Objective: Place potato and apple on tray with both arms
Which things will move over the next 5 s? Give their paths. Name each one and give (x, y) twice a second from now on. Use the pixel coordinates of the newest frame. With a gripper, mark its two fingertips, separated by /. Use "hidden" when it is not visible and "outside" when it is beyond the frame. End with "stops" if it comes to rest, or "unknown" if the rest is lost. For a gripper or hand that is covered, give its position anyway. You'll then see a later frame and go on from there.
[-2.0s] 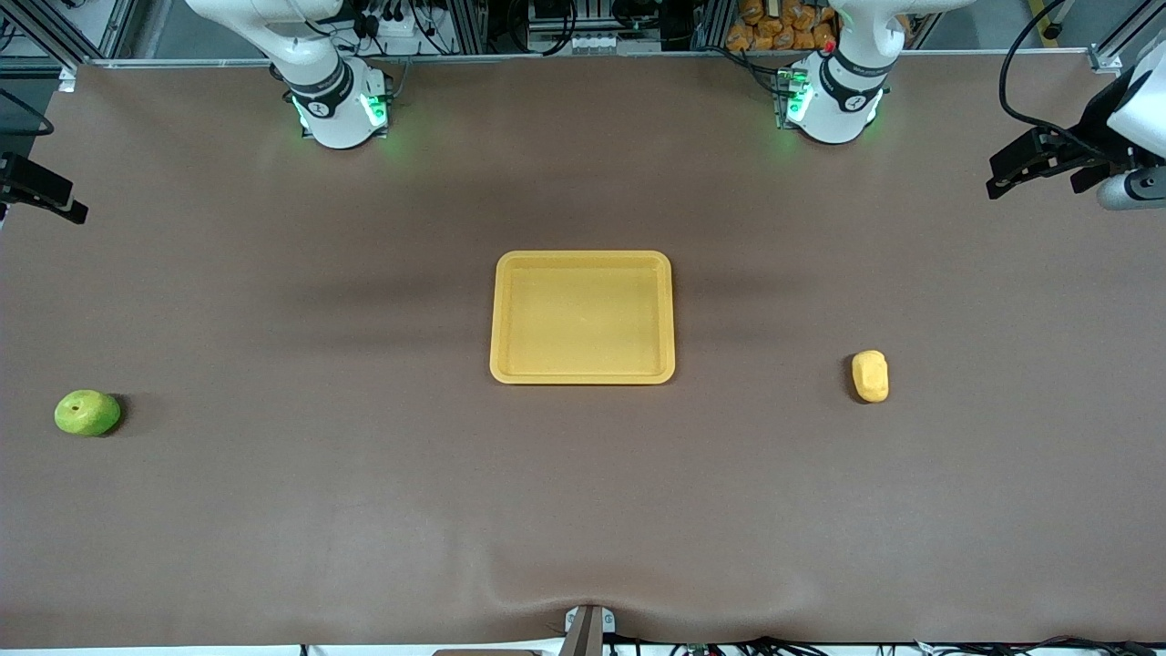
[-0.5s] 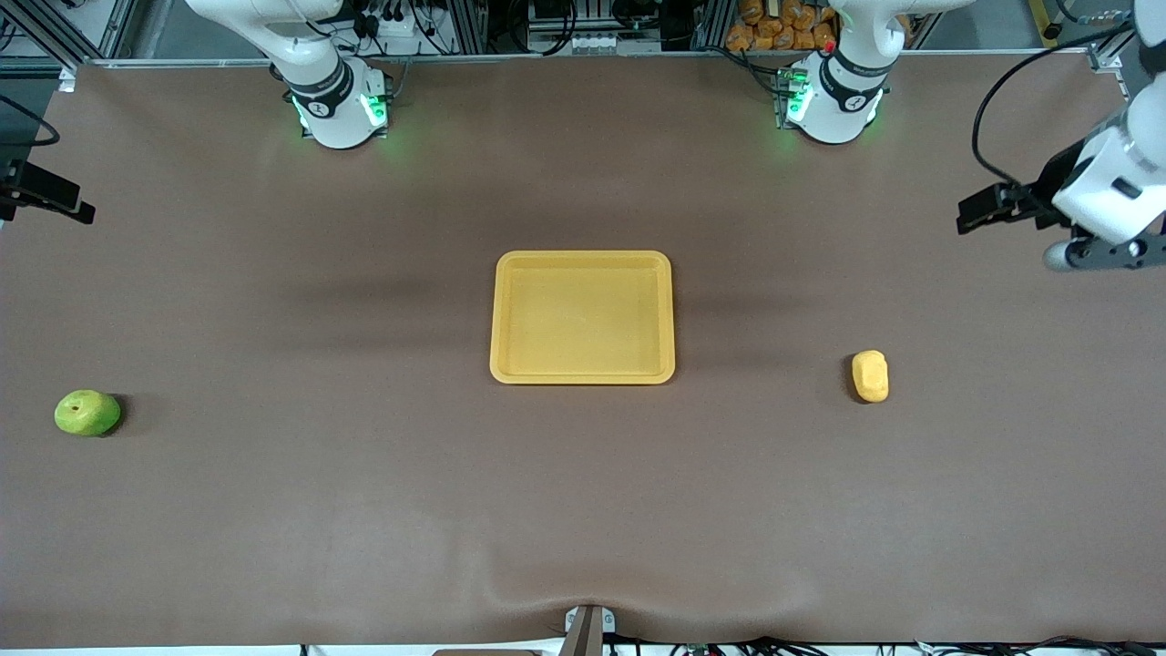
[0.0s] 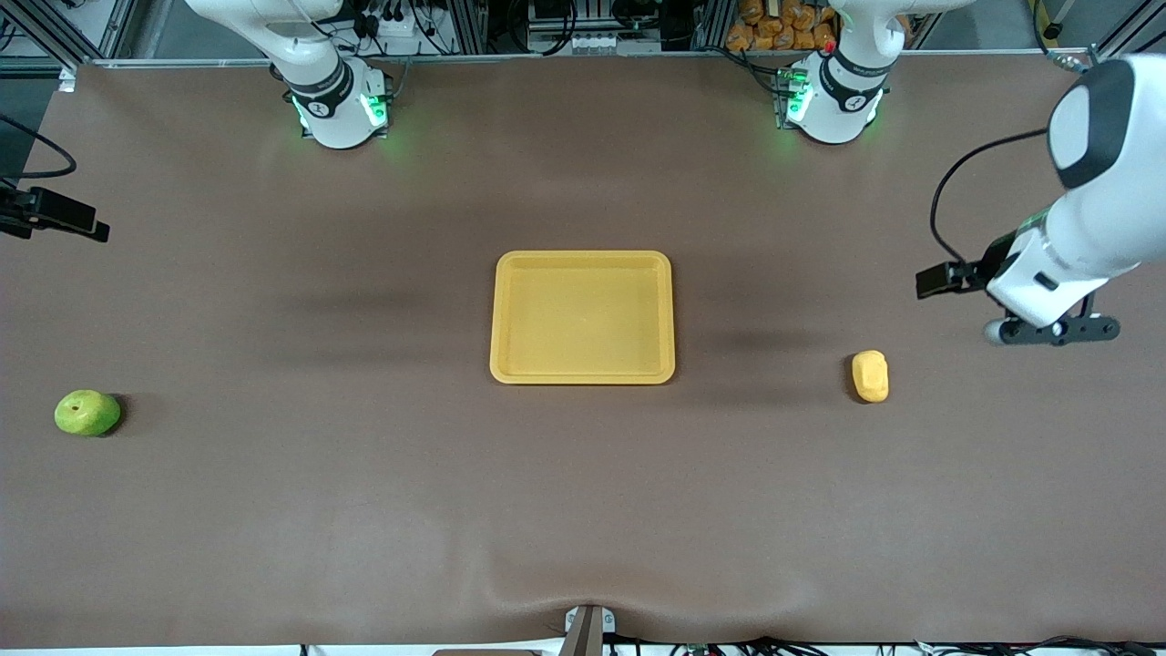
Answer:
robot's left gripper: (925, 296)/(990, 292) (899, 335)/(958, 331) (887, 363)/(942, 359) (877, 372)/(930, 369) (871, 380)/(922, 376) (871, 383)/(920, 378) (864, 385)/(911, 380) (859, 385)/(906, 380) (856, 385)/(900, 381) (862, 386)/(890, 383) (865, 388)/(890, 386)
robot's right gripper: (34, 231)/(105, 234) (29, 231)/(100, 235) (23, 238)/(91, 245) (29, 256)/(93, 266) (31, 285)/(93, 294) (34, 303)/(95, 311) (29, 322)/(90, 329) (28, 351)/(87, 354) (22, 385)/(82, 383) (19, 402)/(79, 399) (30, 410)/(88, 409)

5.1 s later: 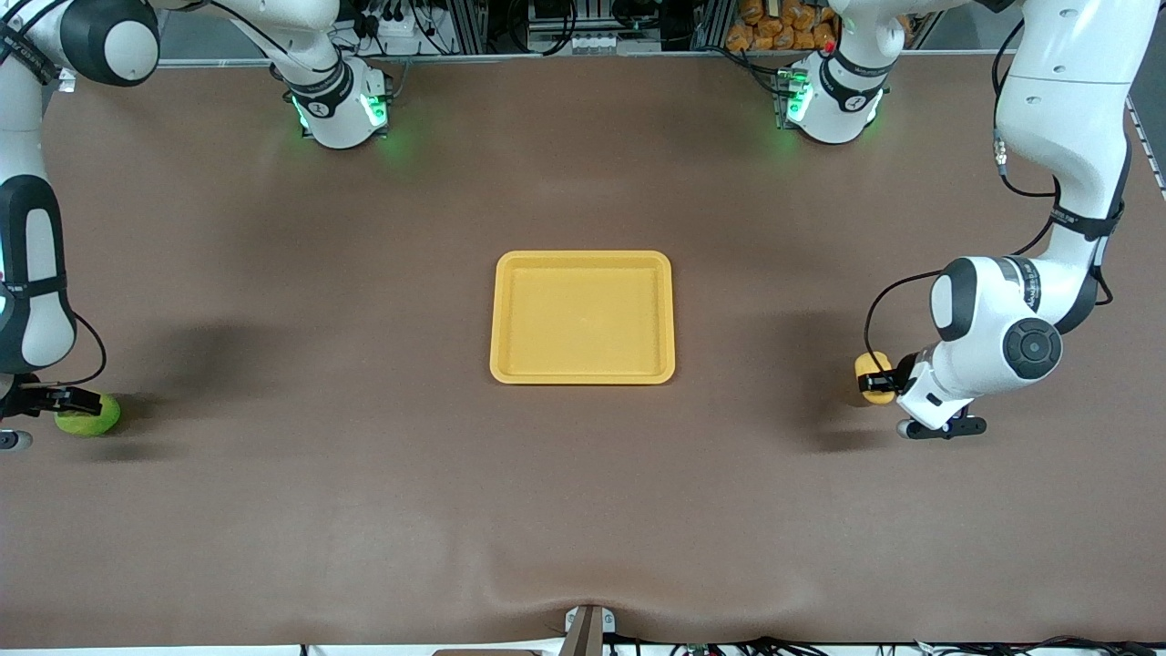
green apple: (87, 412) (87, 412) (87, 412) (91, 410) (85, 400) (71, 379) (70, 355) (84, 334) (118, 313) (160, 295) (219, 285)
yellow potato: (874, 377) (840, 367) (786, 351) (741, 339) hidden hidden hidden hidden hidden hidden (647, 326)
robot's left gripper: (866, 388)/(892, 385) (853, 380)/(879, 377) (782, 366)/(808, 362) (703, 347)/(730, 345) (669, 338)/(697, 339) (639, 329)/(665, 330) (634, 332)/(660, 332) (634, 333)/(662, 333) (622, 338)/(670, 338) (654, 368)/(706, 363) (750, 378)/(809, 375)
robot's right gripper: (36, 411)/(93, 410) (45, 412)/(100, 412) (58, 414)/(106, 411) (61, 418)/(108, 413) (60, 403)/(105, 396) (45, 381)/(91, 372) (41, 359)/(87, 348) (55, 340)/(102, 330) (91, 316)/(140, 310) (126, 294)/(177, 292) (195, 284)/(245, 288)

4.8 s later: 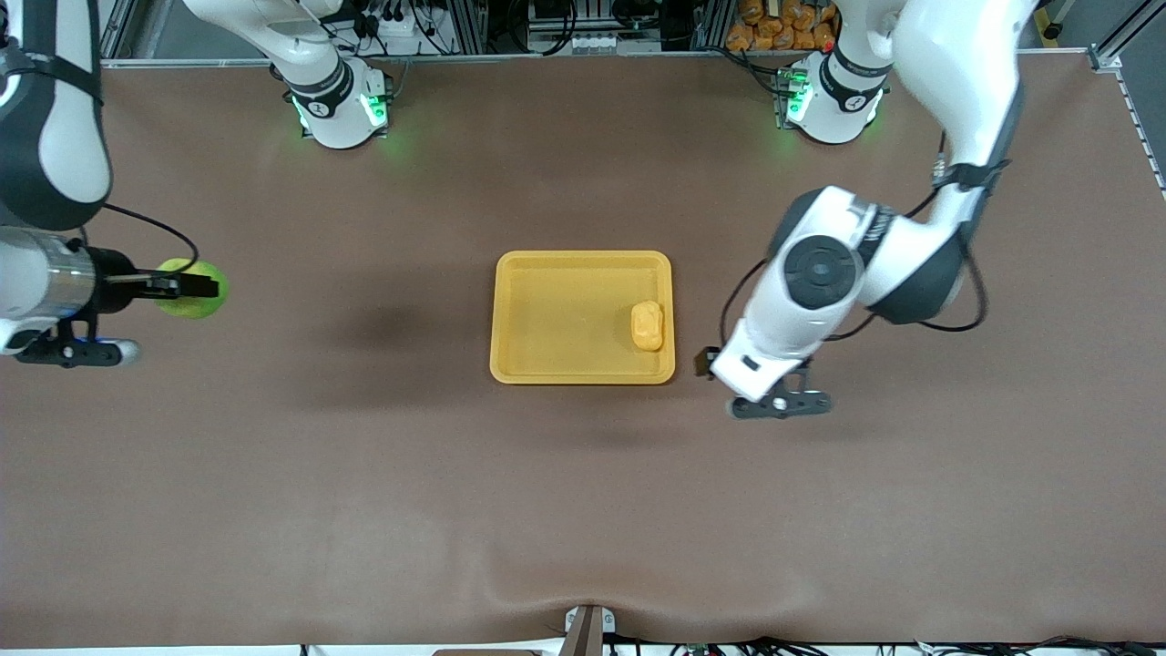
green apple: (189, 288) (255, 282) (305, 283) (375, 284) (436, 283) (484, 289) (506, 300) (522, 304) stops
robot's left gripper: (713, 378)/(770, 373) (807, 377)/(869, 375) (867, 352)/(933, 345) (928, 305)/(1003, 297) (982, 256)/(1065, 251) (983, 214)/(1064, 210) (979, 203)/(1059, 198) stops
robot's right gripper: (162, 287)/(213, 288) (232, 278)/(282, 286) (283, 278)/(332, 289) (349, 276)/(396, 291) (418, 273)/(461, 290) (465, 278)/(505, 298) (484, 288)/(520, 308) (502, 292)/(537, 312) (509, 293)/(543, 314) (508, 294)/(546, 319) (489, 288)/(529, 317)

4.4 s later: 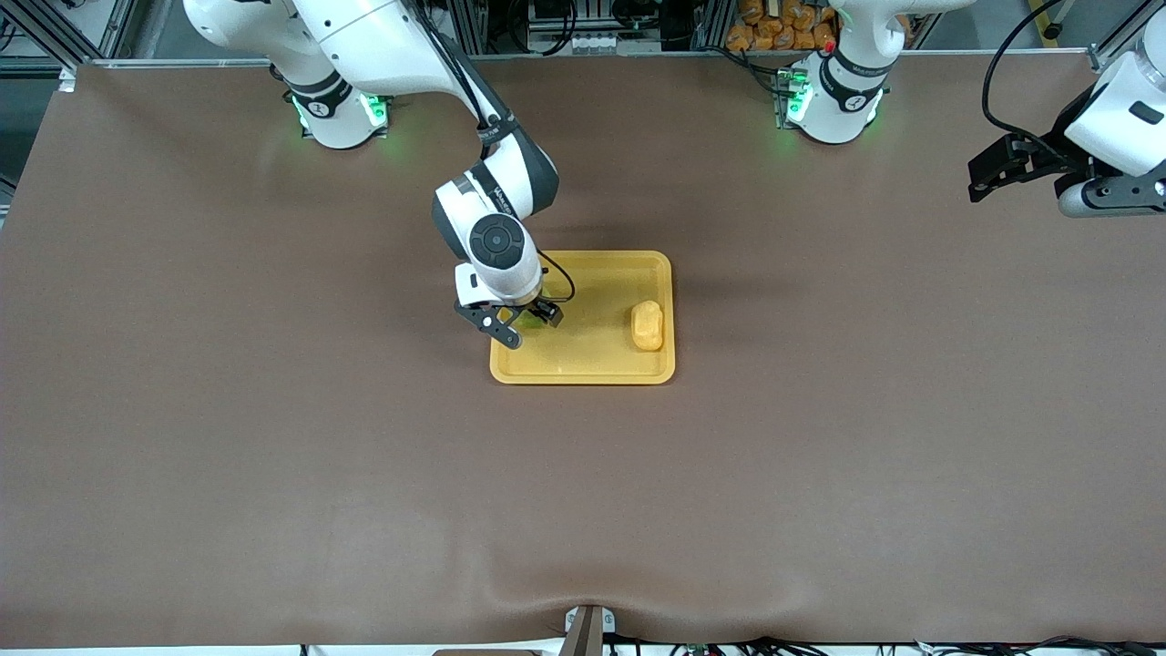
robot's right gripper: (509, 293)/(545, 317) (498, 290)/(537, 318) (453, 282)/(494, 314) (371, 279)/(418, 310) (311, 280)/(363, 308) (241, 286)/(296, 312) (185, 294)/(242, 317) (130, 305)/(183, 330) (71, 306)/(124, 328) (64, 292)/(123, 310) (30, 235)/(96, 251)

